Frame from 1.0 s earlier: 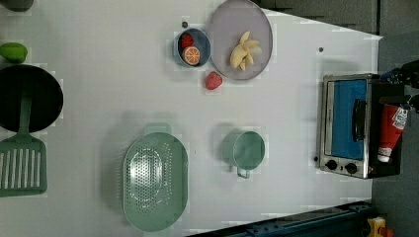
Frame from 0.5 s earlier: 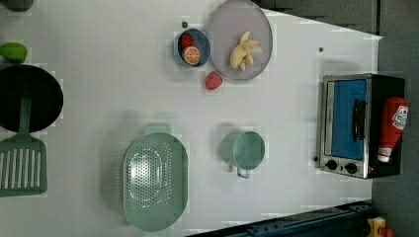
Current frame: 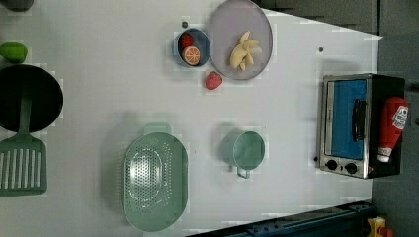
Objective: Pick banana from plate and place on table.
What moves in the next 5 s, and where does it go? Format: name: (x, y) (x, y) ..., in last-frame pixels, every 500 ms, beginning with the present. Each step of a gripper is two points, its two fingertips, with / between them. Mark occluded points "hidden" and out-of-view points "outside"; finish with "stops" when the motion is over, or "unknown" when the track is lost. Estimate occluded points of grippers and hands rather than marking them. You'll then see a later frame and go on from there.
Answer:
peeled toy banana: (244, 52) (244, 52) (244, 52) (244, 52) (240, 56) (236, 47) (240, 45) (282, 43) (354, 51) (354, 107) (289, 139)
black robot gripper: (409, 87)/(415, 122) (295, 71)/(316, 97) (276, 55)/(294, 79) (257, 44)/(271, 69) (236, 53)/(245, 74) (236, 38)/(244, 56) (245, 39)/(247, 46) (288, 37)/(290, 45) (363, 45)/(365, 54) (364, 101)/(366, 111) (289, 134)/(300, 148)

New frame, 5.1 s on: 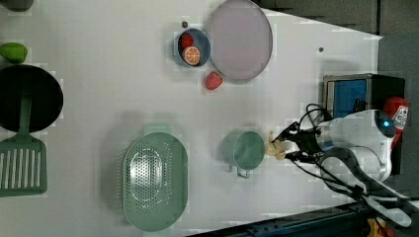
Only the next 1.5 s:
peeled toy banana: (273, 147) (263, 131) stops
black robot gripper: (272, 141)/(284, 156) (274, 124)/(288, 147) outside outside

